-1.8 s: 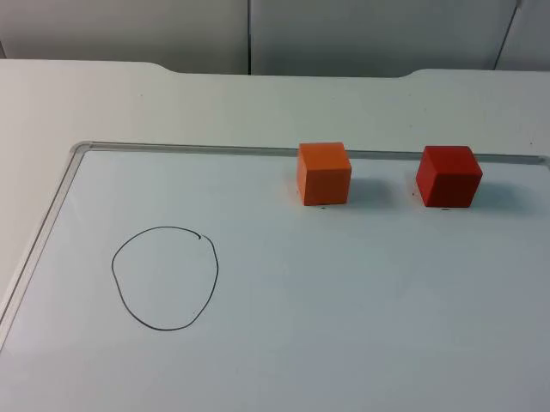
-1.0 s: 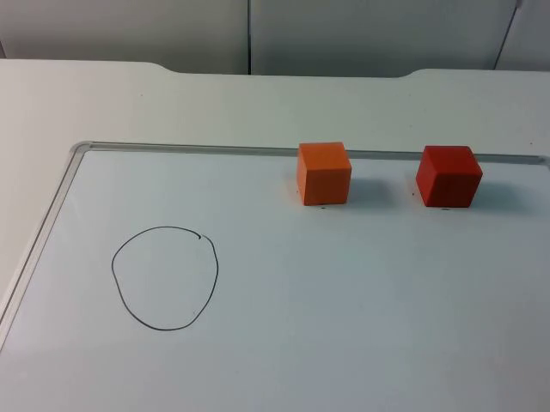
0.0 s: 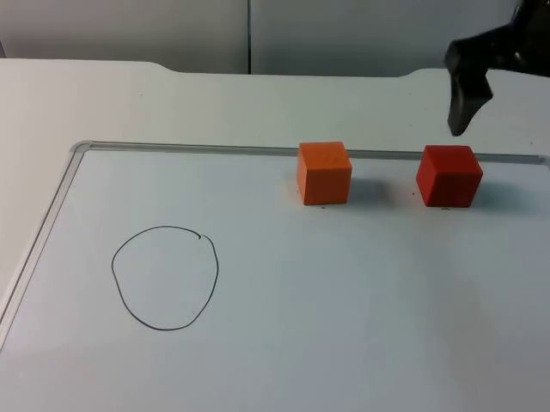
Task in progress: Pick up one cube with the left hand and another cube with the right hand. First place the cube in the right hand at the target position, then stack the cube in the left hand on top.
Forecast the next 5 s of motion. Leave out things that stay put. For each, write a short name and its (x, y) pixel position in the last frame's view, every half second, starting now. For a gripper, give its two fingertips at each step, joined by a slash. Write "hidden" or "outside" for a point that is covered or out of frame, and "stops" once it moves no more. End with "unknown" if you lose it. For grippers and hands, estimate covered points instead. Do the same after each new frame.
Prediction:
red cube: (449, 176) (449, 176) (449, 176) (473, 111) (522, 2) hidden hidden hidden hidden hidden hidden
left gripper: outside outside outside outside outside outside outside outside outside (238, 57)/(315, 79) (246, 94)/(334, 98)
right gripper: (455, 136)/(548, 137) (419, 157)/(515, 157) (407, 177)/(493, 179) (436, 115)/(512, 113) outside outside outside outside outside outside outside

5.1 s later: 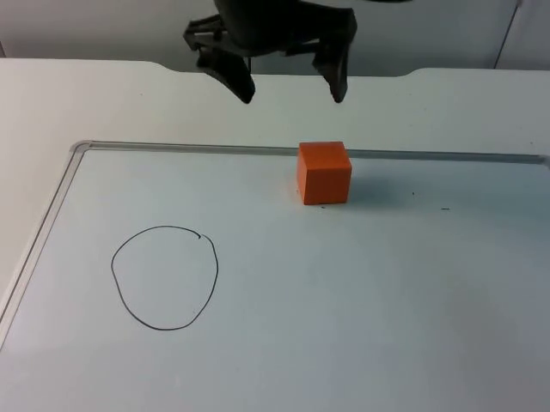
orange cube: (324, 173) (324, 173) (321, 173) (317, 173) (313, 173) (306, 170) hidden hidden hidden (0, 47) hidden
left gripper: (247, 103)/(339, 102) (271, 157)/(363, 150) (259, 165)/(350, 158) (266, 172)/(345, 167) (278, 180)/(341, 177) (283, 183)/(335, 183) outside outside outside outside outside

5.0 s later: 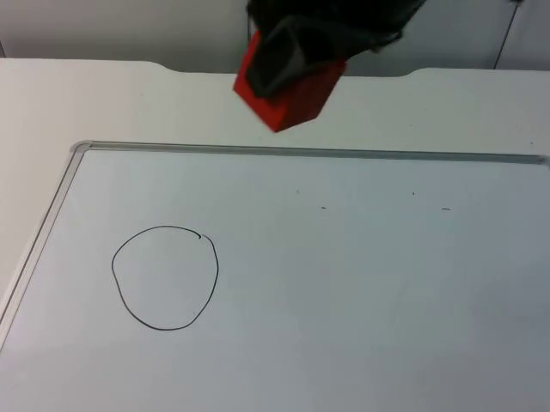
red cube: (290, 76) (186, 185) (180, 251) (176, 255) (174, 257) stops
orange cube: hidden hidden hidden hidden hidden hidden hidden (44, 85) (132, 160) (166, 202) (164, 208)
left gripper: outside outside outside outside outside outside outside outside (113, 157)/(170, 186) (147, 201)/(203, 229) (145, 207)/(199, 235)
right gripper: (258, 94)/(315, 63) (160, 204)/(211, 174) (158, 271)/(205, 243) (153, 276)/(200, 247) (149, 282)/(200, 248) (134, 261)/(202, 216) (116, 225)/(199, 171) outside outside outside outside

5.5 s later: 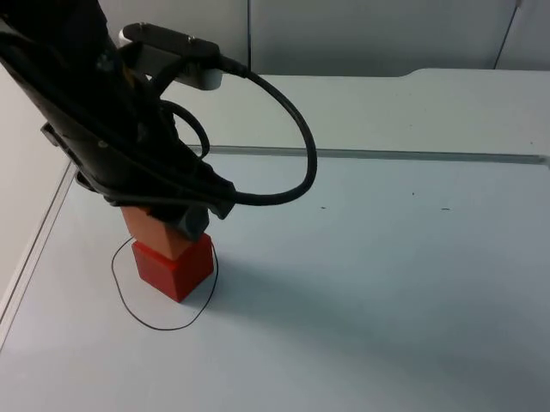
orange cube: (162, 214) (165, 229) (169, 224) stops
left gripper: (143, 213)/(194, 240) (146, 228)/(196, 256) (149, 225)/(199, 252) (118, 183)/(209, 228) outside outside outside outside outside outside outside

